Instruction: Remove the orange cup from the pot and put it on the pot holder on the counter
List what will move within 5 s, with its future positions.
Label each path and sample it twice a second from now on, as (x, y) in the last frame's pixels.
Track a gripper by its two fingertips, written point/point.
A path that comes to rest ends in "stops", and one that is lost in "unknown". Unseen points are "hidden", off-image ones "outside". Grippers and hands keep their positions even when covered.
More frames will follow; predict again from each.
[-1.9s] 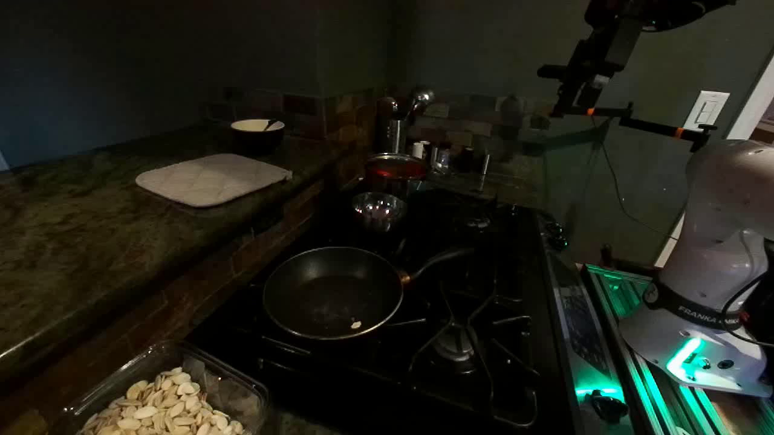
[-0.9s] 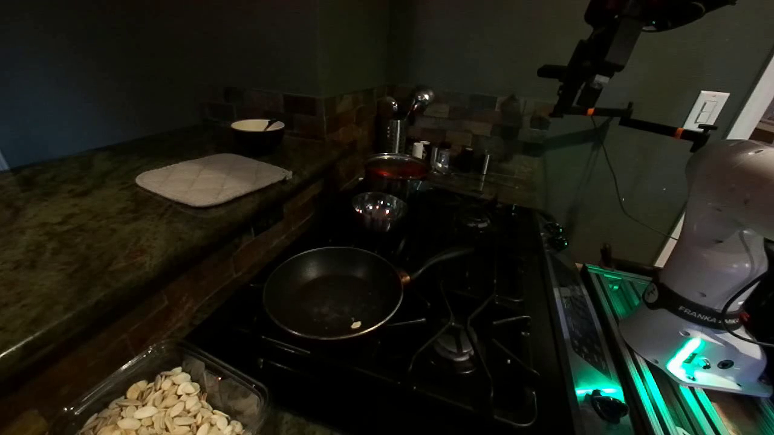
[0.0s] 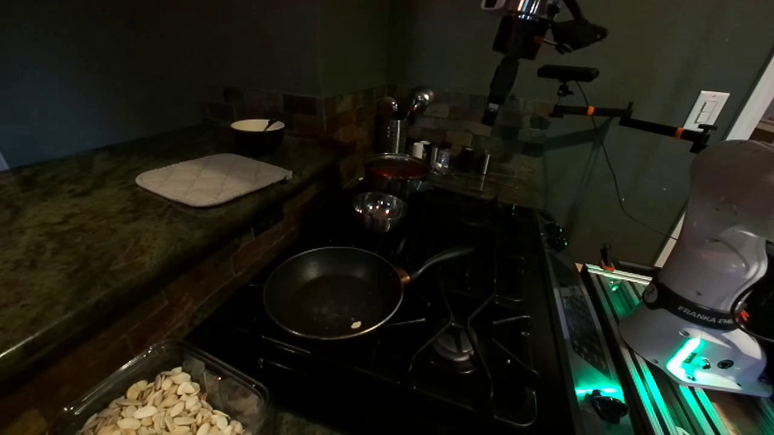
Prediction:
gripper: (488, 119)/(487, 126) (447, 124)/(439, 133) (417, 137)/(405, 147) (413, 156)/(399, 166) (408, 168)/(391, 178) (405, 180)/(390, 187) (403, 187)/(395, 191) (400, 189)/(396, 190) (398, 173)/(398, 173) (402, 170)/(399, 171) (406, 171)/(392, 177)

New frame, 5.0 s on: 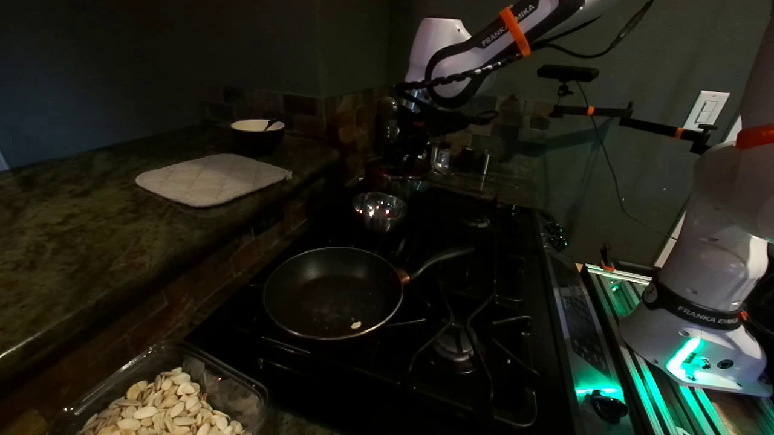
gripper: (406, 171)/(392, 177) (408, 171)/(390, 178) (408, 171)/(390, 178) (408, 171)/(390, 178) (408, 171)/(390, 178) (408, 170)/(390, 178) (405, 165)/(387, 177) (398, 172)/(386, 186) (396, 178)/(390, 187) stops

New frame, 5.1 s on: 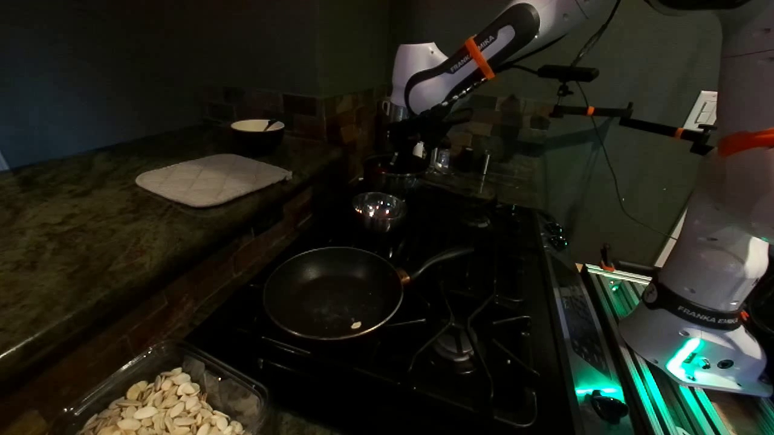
orange measuring cup: hidden (387, 159) (369, 141) (344, 142) (320, 134) (284, 110) (240, 114) (216, 135) (211, 153) (207, 172) (206, 178)
gripper: (397, 183)/(395, 186) (402, 163)/(399, 165) (385, 145)/(382, 147) (354, 149)/(353, 150) (351, 148)/(349, 150) (309, 120)/(310, 121) (262, 118)/(265, 121) (234, 144)/(239, 148) (231, 159)/(237, 163) (225, 167)/(230, 172) (213, 151)/(233, 168)

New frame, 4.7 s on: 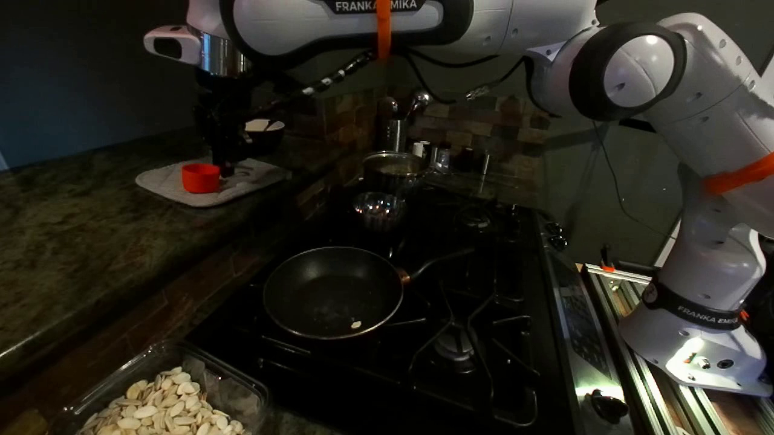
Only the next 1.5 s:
gripper: (221, 168)/(229, 174) (219, 138)/(244, 158) (272, 87)/(305, 93) (302, 40)/(327, 29)

